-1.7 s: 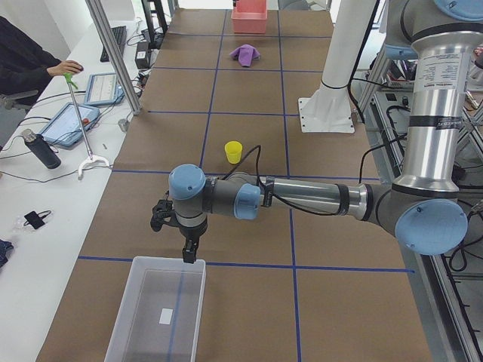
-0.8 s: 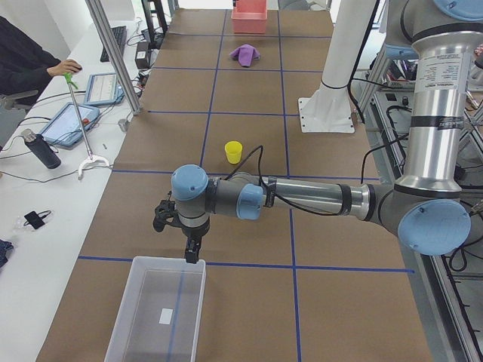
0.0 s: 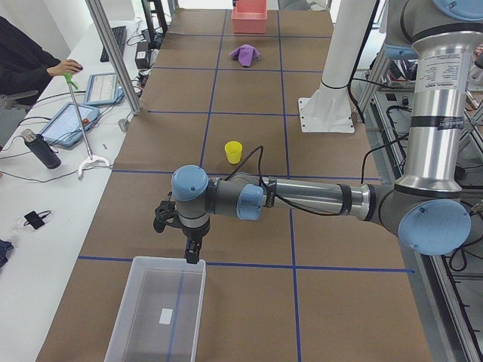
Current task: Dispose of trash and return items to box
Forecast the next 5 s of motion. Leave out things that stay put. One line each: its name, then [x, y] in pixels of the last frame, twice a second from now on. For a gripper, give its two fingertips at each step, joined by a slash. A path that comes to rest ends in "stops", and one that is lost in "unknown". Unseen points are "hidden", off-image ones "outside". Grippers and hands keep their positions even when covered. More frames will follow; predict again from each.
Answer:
robot's left gripper: [195, 260]/[202, 234] [194, 258]/[201, 232] [191, 253]/[198, 227] [190, 241]/[195, 216] [199, 222]/[200, 199] [218, 210]/[218, 189] [236, 209]/[235, 189] [247, 219]/[247, 199] [241, 218]/[241, 199] [240, 211]/[240, 206] [242, 204]/[242, 203]

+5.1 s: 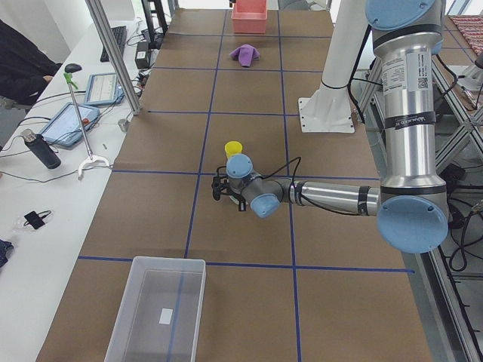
pale green bowl: [244, 196] hidden hidden hidden hidden hidden hidden hidden [180, 287] stops
robot's left gripper: [243, 201]/[243, 201] [227, 199]/[227, 198] [188, 225]/[188, 224] [171, 264]/[171, 263] [174, 288]/[174, 287] [171, 305]/[170, 304] [171, 292]/[171, 292] [178, 288]/[177, 287] [182, 293]/[182, 292] [177, 296]/[173, 281] [155, 249]/[149, 224]

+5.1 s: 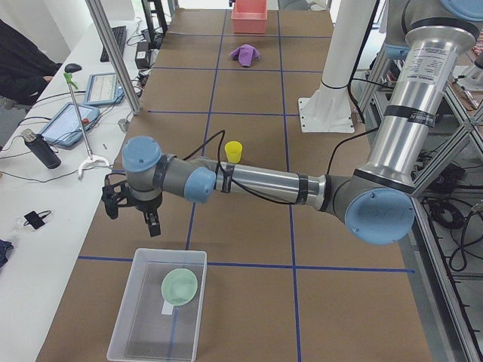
robot's left gripper: [154, 233]/[148, 208] [187, 160]/[180, 141] [202, 144]/[195, 128] [203, 140]/[196, 123] [203, 140]/[196, 123] [205, 141]/[199, 124] [211, 145]/[206, 128] stops
robot's right gripper: [232, 1]/outside [233, 4]/outside [240, 25]/[239, 19] [246, 47]/[244, 39] [247, 52]/[246, 43] [242, 45]/[242, 41] [238, 33]/[238, 33] [239, 44]/[239, 39] [242, 49]/[242, 40] [244, 51]/[244, 47] [241, 43]/[241, 43]

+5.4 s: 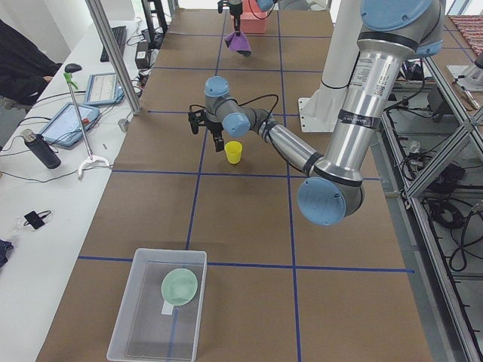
yellow cup: [233, 152] [233, 152] [233, 152] [233, 148] [232, 141] [216, 146] [195, 155] [174, 164] [168, 204] [164, 246] [159, 287]
purple cloth: [239, 44] [236, 38] [234, 32] [232, 28] [231, 24] [236, 18] [243, 11] [250, 4] [250, 8] [249, 13] [248, 17]
robot's left gripper: [218, 152]/[214, 135] [229, 163]/[225, 146] [234, 164]/[231, 147] [236, 163]/[234, 151] [234, 149]/[234, 148] [231, 133]/[231, 133] [206, 142]/[205, 141] [176, 168]/[176, 168] [158, 209]/[158, 208] [157, 263]/[157, 262] [159, 307]/[159, 306]
robot's right gripper: [239, 32]/[239, 32] [236, 22]/[236, 22] [235, 19]/[235, 19] [234, 17]/[234, 16] [233, 13]/[233, 13] [235, 2]/[235, 2] outside outside outside outside outside

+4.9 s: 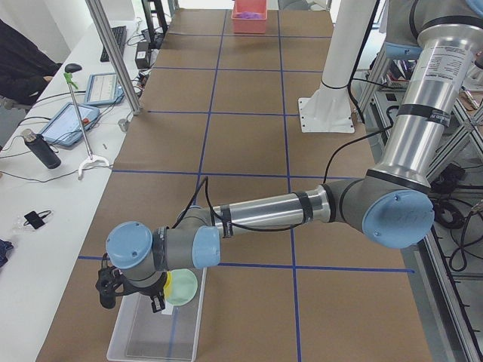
yellow cup: [159, 284] [153, 317] [159, 314] [165, 316] [171, 320] [178, 325] stops
robot's left gripper: [160, 303]/[160, 302] [157, 329]/[157, 328] [164, 323]/[163, 322] [178, 324]/[178, 323] [182, 331]/[181, 327] [178, 343]/[170, 317] [144, 313]/[139, 281] [147, 266]/[152, 236] [167, 247]/[172, 220] [185, 254]/[187, 227] [190, 259]/[190, 232]
robot's right gripper: outside outside outside outside outside outside outside [237, 0]/outside [243, 2]/outside [247, 1]/outside [248, 2]/outside

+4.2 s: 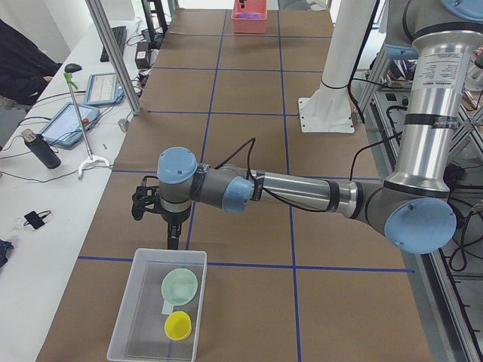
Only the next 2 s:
robot's left gripper: [178, 248]/[180, 221] [188, 257]/[189, 230] [191, 261]/[192, 233] [194, 263]/[194, 236] [195, 266]/[194, 238]

